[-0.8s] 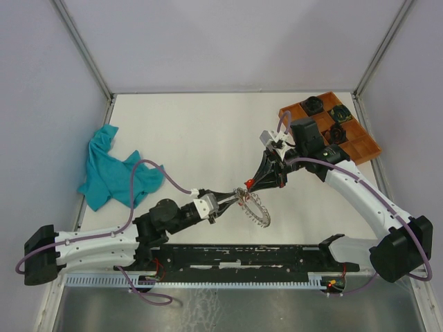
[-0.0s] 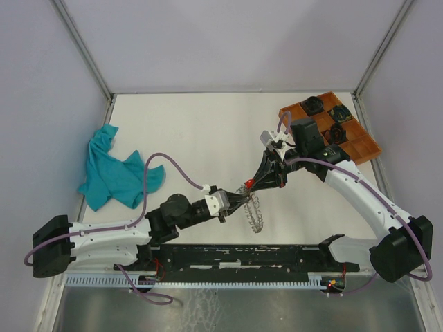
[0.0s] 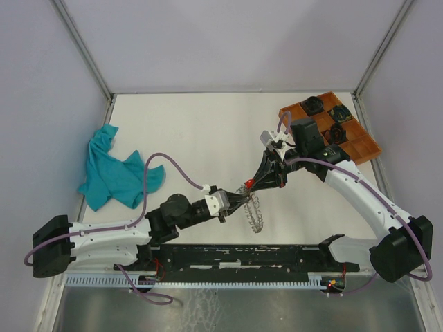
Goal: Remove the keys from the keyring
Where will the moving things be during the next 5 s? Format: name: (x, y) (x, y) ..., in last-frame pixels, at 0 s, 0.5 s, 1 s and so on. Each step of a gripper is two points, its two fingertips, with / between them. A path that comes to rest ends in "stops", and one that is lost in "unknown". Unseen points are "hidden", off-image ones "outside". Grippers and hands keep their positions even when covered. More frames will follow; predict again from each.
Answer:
robot's left gripper: (250, 197)/(251, 198) (252, 200)/(253, 207) (235, 190)/(240, 198) (235, 189)/(242, 199) (236, 187)/(246, 200) (237, 175)/(247, 190) (245, 176)/(250, 187) (241, 176)/(245, 188) (248, 184)/(251, 195) (253, 189)/(254, 193) (253, 189)/(254, 191)

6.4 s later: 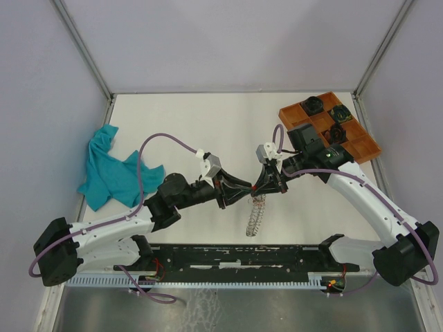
large metal keyring with small rings: (256, 214) (251, 213) (244, 210) (248, 210) (248, 210) (244, 207) (245, 207) (246, 207) (248, 206) (245, 202) (245, 206)
red-tagged key: (253, 188) (253, 188) (251, 189) (250, 187) (248, 185) (246, 183) (244, 182) (241, 182) (237, 182) (233, 185) (237, 192)
robot's left gripper: (252, 185)/(253, 188) (254, 188)/(254, 188) (251, 188)/(251, 188) (248, 185)/(248, 185) (247, 183)/(247, 183) (245, 180)/(245, 180) (243, 178)/(243, 178) (242, 177)/(242, 177) (235, 179)/(235, 179) (230, 183)/(230, 183) (226, 188)/(230, 193)
robot's right gripper: (251, 193)/(251, 193) (251, 193)/(251, 193) (251, 196)/(248, 184) (258, 192)/(255, 180) (255, 194)/(252, 186) (250, 192)/(249, 186) (248, 191)/(247, 186) (246, 188)/(246, 187) stops

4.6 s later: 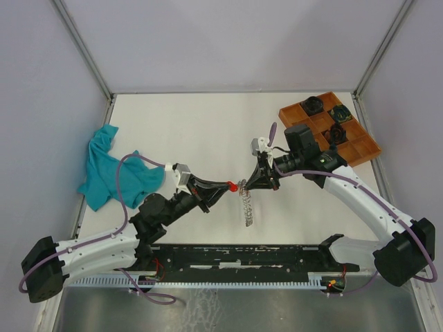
large metal keyring with small rings: (246, 203) (245, 206) (245, 210) (247, 210) (249, 211) (252, 211) (252, 210) (251, 208) (252, 210) (252, 213) (252, 214)
red-tagged key: (233, 186) (238, 193) (242, 199) (243, 201) (245, 203) (245, 203) (243, 203) (243, 201) (244, 202) (245, 205) (246, 205)
robot's left gripper: (230, 184)/(230, 184) (221, 188)/(226, 195) (224, 189)/(227, 195) (239, 192)/(241, 198) (245, 192)/(247, 197) (249, 195)/(249, 195) (246, 194)/(246, 194) (245, 192)/(245, 192) (248, 195)/(248, 195) stops
robot's right gripper: (245, 186)/(245, 186) (245, 186)/(245, 186) (248, 193)/(248, 193) (249, 194)/(249, 194) (249, 195)/(249, 195) (249, 194)/(249, 194) (251, 197)/(248, 185) (252, 198)/(249, 191) (250, 203)/(246, 193) (249, 203)/(246, 195) (253, 206)/(249, 194)

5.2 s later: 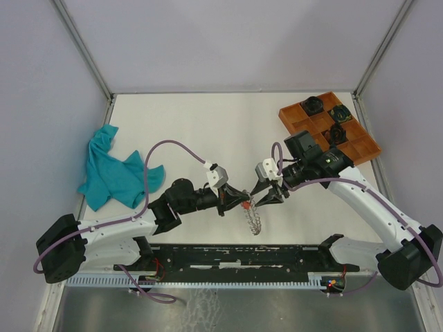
large metal keyring with small rings: (253, 214) (253, 216) (253, 216) (254, 216) (253, 216) (246, 215) (247, 214) (251, 214) (258, 215) (264, 214) (260, 213)
red-tagged key: (246, 205) (247, 206) (248, 207) (247, 207) (246, 207) (243, 206) (243, 205) (245, 207) (251, 207) (256, 209) (251, 207)
robot's right gripper: (255, 205)/(251, 195) (253, 210)/(250, 204) (254, 211)/(250, 202) (256, 211)/(253, 206) (257, 211)/(255, 207) (252, 198)/(251, 190) (247, 198)/(247, 196) (249, 198)/(249, 198) (253, 199)/(253, 199) stops

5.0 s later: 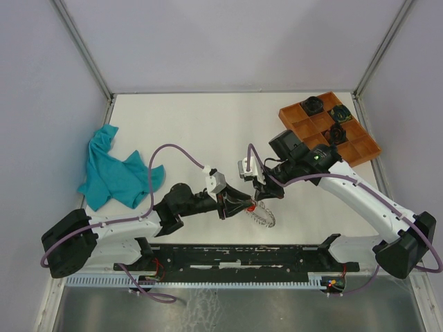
large metal keyring with small rings: (260, 213) (259, 214) (260, 214) (260, 214) (262, 211) (255, 202) (250, 194) (248, 191) (247, 190) stops
red-tagged key: (251, 207) (250, 207) (249, 208) (248, 208) (249, 207) (243, 201) (238, 195) (235, 196) (237, 194) (238, 190) (236, 189)
robot's left gripper: (251, 197)/(253, 203) (248, 194)/(250, 200) (250, 198)/(251, 202) (252, 198)/(253, 201) (252, 199)/(252, 199) (248, 198)/(248, 198) (243, 182)/(243, 182) (241, 180)/(241, 180) (241, 180)/(241, 180) (241, 179)/(241, 179) (238, 178)/(238, 178)
robot's right gripper: (255, 199)/(255, 199) (254, 199)/(254, 199) (254, 199)/(254, 199) (253, 199)/(253, 199) (253, 198)/(252, 195) (255, 199)/(253, 192) (246, 186)/(247, 182) (244, 183)/(245, 181) (244, 182)/(245, 179) (245, 179)/(245, 179) (244, 179)/(244, 179)

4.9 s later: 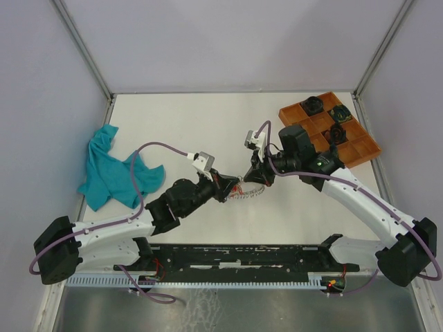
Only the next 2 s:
robot's left gripper: (238, 178)/(238, 178) (232, 177)/(232, 177) (230, 173)/(230, 173) (234, 177)/(234, 177) (232, 171)/(232, 171)
robot's right gripper: (245, 178)/(245, 178) (241, 180)/(241, 180) (244, 193)/(244, 187) (245, 186)/(245, 176) (243, 175)/(246, 163)

